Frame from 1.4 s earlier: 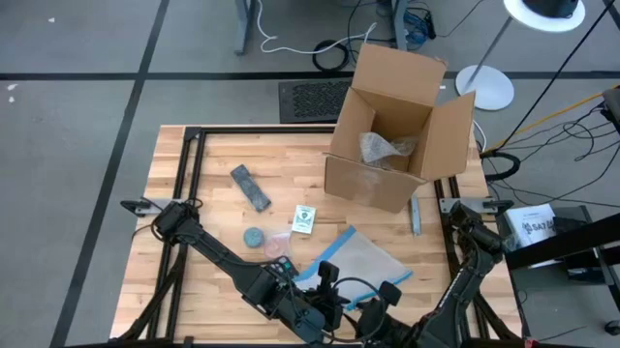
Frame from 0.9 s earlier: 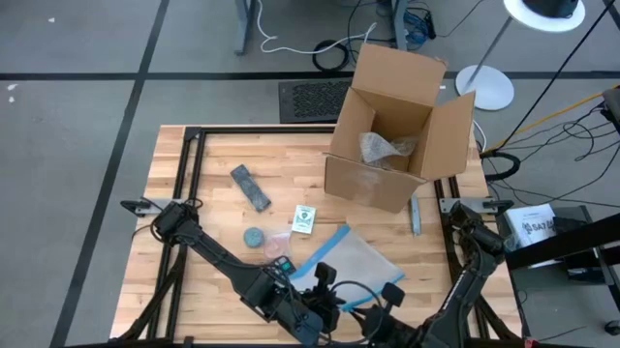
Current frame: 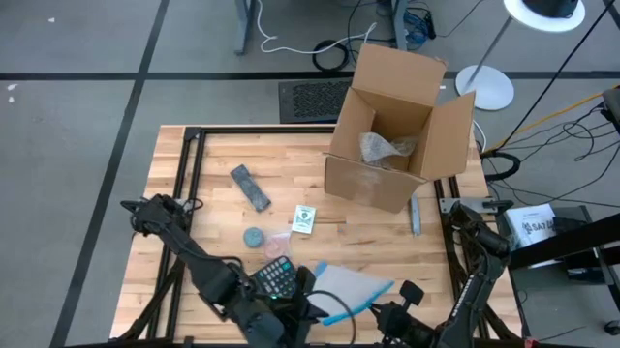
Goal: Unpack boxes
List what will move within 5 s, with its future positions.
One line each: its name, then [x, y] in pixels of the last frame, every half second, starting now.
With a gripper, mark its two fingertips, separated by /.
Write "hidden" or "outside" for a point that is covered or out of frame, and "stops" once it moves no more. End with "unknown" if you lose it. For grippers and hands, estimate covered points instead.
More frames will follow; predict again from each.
translucent zipper pouch with blue trim: [334, 291] [329, 292] [324, 293] [316, 291] [307, 285] [305, 281] [304, 279] stops
robot's left gripper: [328, 319]/[328, 319] [305, 302]/[305, 302] [301, 296]/[301, 296] [298, 294]/[298, 294] [299, 296]/[299, 296] [303, 292]/[303, 292] [303, 292]/[303, 292] [303, 293]/[303, 293] [305, 289]/[305, 289] [307, 293]/[307, 293] [306, 297]/[306, 297]
robot's right gripper: [369, 304]/[369, 304] [384, 308]/[384, 308] [397, 312]/[397, 312] [399, 318]/[402, 314] [389, 321]/[397, 307] [356, 312]/[361, 301] [349, 305]/[354, 294] [348, 302]/[353, 292] [339, 306]/[344, 295] [339, 304]/[343, 294] [339, 300]/[344, 289]

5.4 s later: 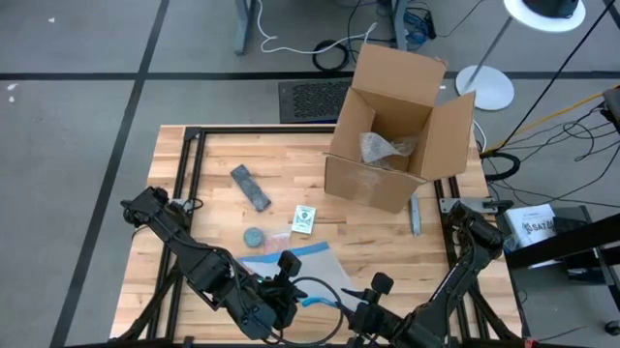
translucent zipper pouch with blue trim: [303, 276] [303, 276] [303, 276] [304, 278] [305, 281] [311, 281] [324, 275] [337, 269] [345, 266] stops
robot's left gripper: [306, 297]/[306, 297] [307, 292]/[307, 292] [307, 293]/[307, 293] [306, 297]/[306, 297] [308, 299]/[308, 299] [312, 300]/[312, 300] [307, 298]/[306, 301] [277, 262]/[275, 277] [252, 265]/[256, 278] [239, 241]/[247, 250] [241, 232]/[255, 246]
robot's right gripper: [336, 300]/[341, 289] [334, 304]/[339, 293] [334, 304]/[339, 293] [335, 303]/[340, 292] [334, 301]/[338, 290] [334, 303]/[338, 293] [333, 286]/[333, 286] [346, 261]/[346, 261] [353, 260]/[353, 260] stops

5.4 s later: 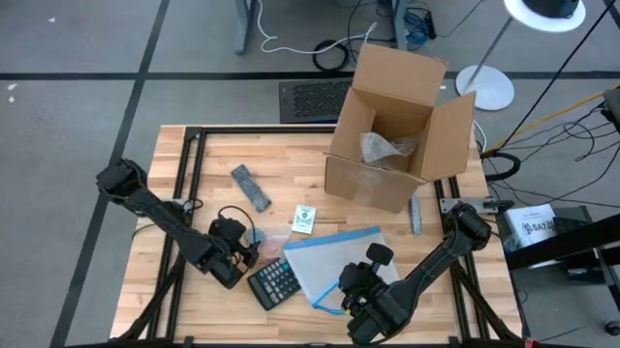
translucent zipper pouch with blue trim: [343, 270] [343, 270] [344, 265] [345, 257] [346, 249] [326, 243] [311, 240] [310, 252] [313, 266] [318, 264] [329, 262]
round blue-gray tin: [254, 237] [256, 237] [261, 243] [269, 253] [277, 263] [282, 262] [288, 260] [295, 250] [302, 248] hidden hidden
small white and green box: [304, 219] [304, 219] [304, 215] [302, 208] [301, 200] [302, 195] [302, 190] stops
robot's left gripper: [242, 227]/[260, 242] [248, 229]/[265, 243] [254, 230]/[266, 242] [266, 238]/[276, 253] [277, 255]/[285, 274] [287, 271]/[292, 294] [295, 248]/[303, 270] [297, 236]/[306, 256] [300, 237]/[309, 261] [290, 254]/[295, 282] [260, 275]/[261, 301]
robot's right gripper: [350, 262]/[350, 262] [350, 262]/[350, 262] [350, 263]/[350, 263] [354, 260]/[354, 260] [344, 252]/[344, 252] [312, 245]/[312, 245] [304, 241]/[304, 241] [305, 251]/[305, 251] [308, 256]/[308, 256] [319, 253]/[319, 253] [333, 247]/[333, 247]

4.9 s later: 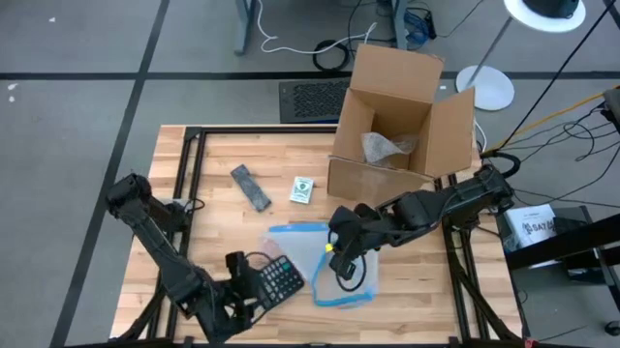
translucent zipper pouch with blue trim: [327, 261] [338, 267] [340, 260] [342, 256] [323, 256] [319, 253] [315, 251] [313, 254] [322, 260] stops
black calculator: [276, 282] [276, 282] [283, 287] [296, 310] [308, 317] [310, 303] [311, 288] [303, 272] [312, 268] stops
robot's left gripper: [262, 273]/[265, 300] [263, 277]/[259, 296] [273, 289]/[273, 291] [279, 318]/[279, 320] [293, 329]/[293, 331] [309, 324]/[308, 326] [295, 299]/[295, 301] [286, 275]/[287, 276] [294, 250]/[299, 263] [290, 246]/[298, 265] [282, 254]/[292, 273]
robot's right gripper: [331, 247]/[331, 247] [336, 248]/[336, 248] [343, 242]/[343, 242] [345, 238]/[345, 238] [316, 243]/[317, 243] [309, 250]/[309, 250] [311, 244]/[311, 244] [313, 252]/[313, 252] [318, 265]/[318, 265] [320, 263]/[320, 263] [325, 259]/[325, 259]

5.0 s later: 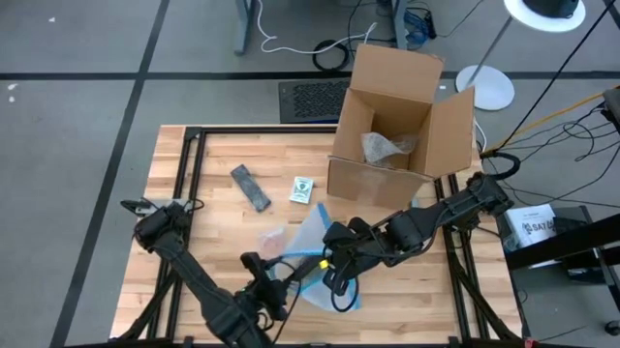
translucent zipper pouch with blue trim: [318, 261] [323, 268] [332, 263] [336, 260] [337, 260] [337, 258] [341, 259] [348, 262] [353, 265] stops
black calculator: [309, 270] [335, 281] [328, 294] [321, 297] [319, 296] [320, 295] [321, 295] [323, 296] [334, 301] stops
robot's left gripper: [283, 255]/[292, 274] [287, 249]/[297, 267] [289, 266]/[296, 287] [285, 275]/[290, 295] [294, 284]/[301, 300] [298, 261]/[307, 275] [298, 264]/[298, 265] [304, 268]/[304, 268] [309, 270]/[309, 270] stops
robot's right gripper: [325, 259]/[325, 259] [326, 259]/[326, 259] [338, 257]/[338, 257] [339, 260]/[341, 257] [339, 260]/[341, 257] [337, 260]/[338, 257] [346, 261]/[347, 255] [353, 307]/[351, 300] [370, 313]/[368, 307] [360, 325]/[359, 319] [342, 339]/[340, 333]

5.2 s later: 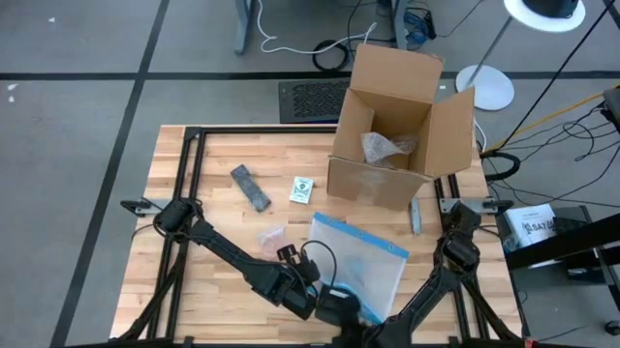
translucent zipper pouch with blue trim: [356, 267] [348, 259] [348, 262] [348, 264] [346, 264] [344, 264] [343, 264] [341, 271] [334, 281] stops
black calculator: [338, 304] [347, 293] [350, 298] [352, 300] [354, 300] [355, 299] [355, 299] [342, 302] [332, 301] [327, 292] [325, 279]
round blue-gray tin: [355, 266] [350, 262] [350, 265] [351, 267] [350, 267] [349, 267] [349, 267] [347, 272] [344, 281] [348, 285] [354, 284]
robot's left gripper: [309, 272]/[309, 272] [311, 276]/[311, 276] [313, 283]/[313, 283] [316, 283]/[316, 283] [315, 285]/[315, 285] [315, 287]/[315, 287] [315, 287]/[315, 287] [315, 286]/[315, 286] [305, 281]/[305, 281] [296, 262]/[296, 262] [294, 272]/[294, 272]
robot's right gripper: [340, 329]/[338, 322] [352, 287]/[352, 283] [372, 306]/[371, 302] [382, 314]/[381, 309] [380, 305]/[380, 301] [378, 299]/[378, 299] [380, 298]/[380, 298] [371, 305]/[371, 305] [362, 316]/[362, 316] [369, 301]/[369, 301] [376, 300]/[376, 300]

